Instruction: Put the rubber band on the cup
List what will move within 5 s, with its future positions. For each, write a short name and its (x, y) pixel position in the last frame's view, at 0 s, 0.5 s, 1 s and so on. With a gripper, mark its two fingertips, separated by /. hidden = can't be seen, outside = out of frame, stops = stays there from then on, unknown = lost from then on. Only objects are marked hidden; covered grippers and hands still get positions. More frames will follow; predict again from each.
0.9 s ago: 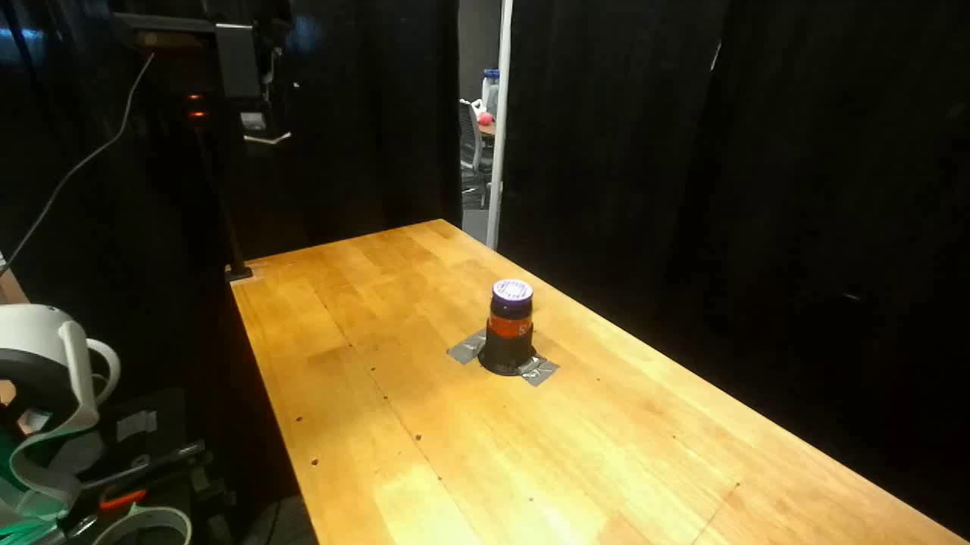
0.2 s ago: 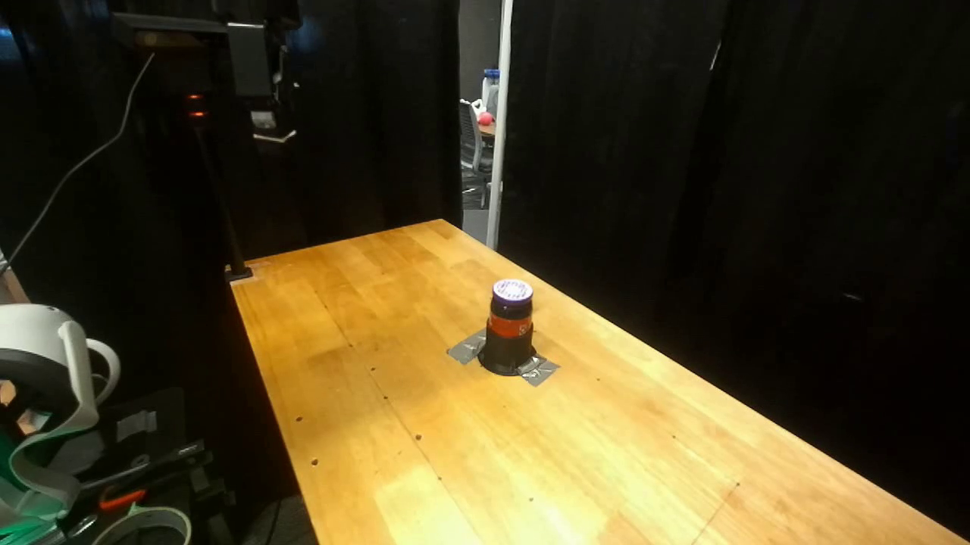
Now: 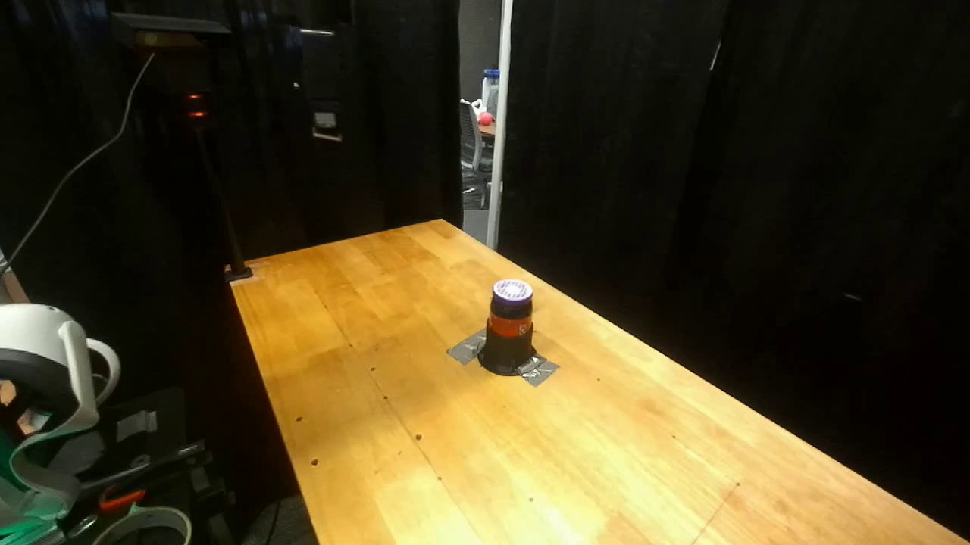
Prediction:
rubber band: (327, 136) (439, 157) (506, 212) (522, 246) (536, 278) (530, 295) (525, 300) (516, 296) (508, 298) (501, 302) (500, 306)
gripper: (333, 150)/(329, 140) (456, 175)/(430, 157) (520, 229)/(491, 209) (548, 266)/(520, 244) (552, 297)/(525, 273) (544, 315)/(518, 290) (535, 319)/(511, 292) (525, 318)/(504, 289) (510, 324)/(492, 292) (504, 323)/(490, 288) (491, 323)/(479, 285)

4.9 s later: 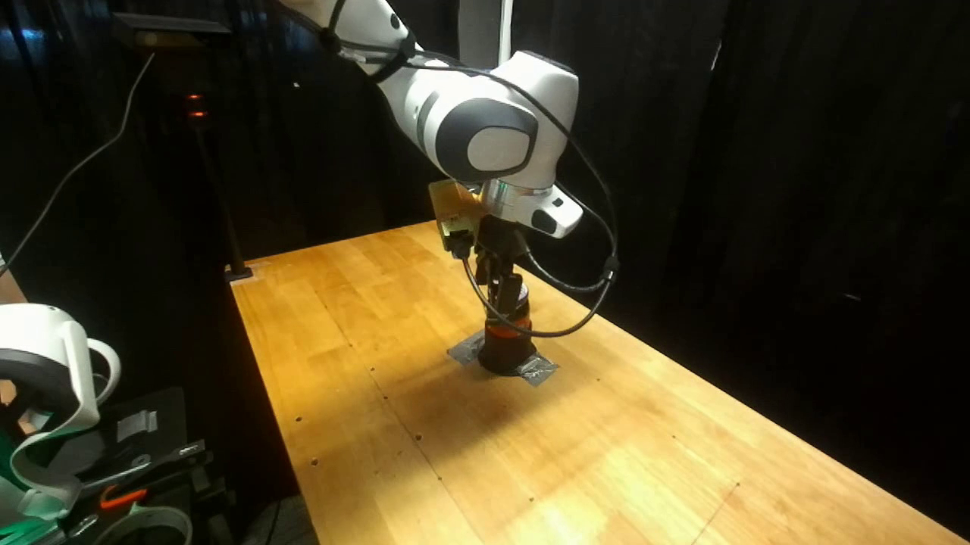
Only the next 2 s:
gripper: (493, 323)/(480, 286) (484, 324)/(471, 286) (471, 331)/(455, 296) (473, 331)/(459, 303) (467, 310)/(462, 302)

